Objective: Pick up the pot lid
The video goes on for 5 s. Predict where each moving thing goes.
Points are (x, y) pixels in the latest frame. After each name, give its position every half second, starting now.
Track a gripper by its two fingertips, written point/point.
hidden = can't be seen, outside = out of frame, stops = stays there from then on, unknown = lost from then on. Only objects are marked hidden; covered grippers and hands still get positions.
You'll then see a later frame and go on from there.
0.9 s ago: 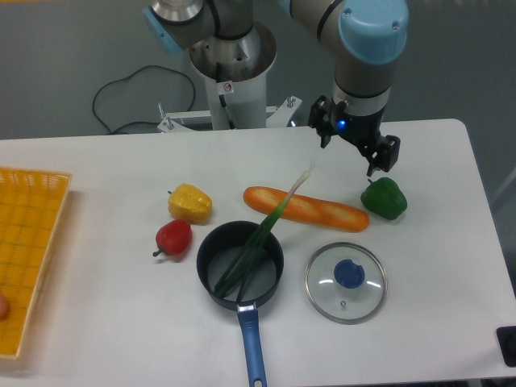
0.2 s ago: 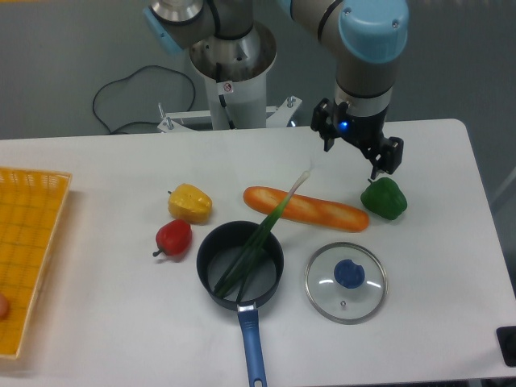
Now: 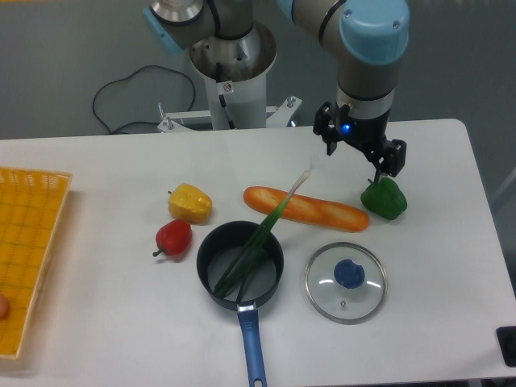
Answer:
gripper: (377, 178)/(333, 153) (388, 196)/(342, 175) (388, 229)/(342, 211) (391, 252)/(348, 233) (382, 260)/(342, 239) (376, 274)/(337, 253) (374, 277)/(336, 257) (372, 280)/(334, 260) (369, 281)/(333, 262) (366, 285)/(331, 265) (363, 281)/(337, 267)

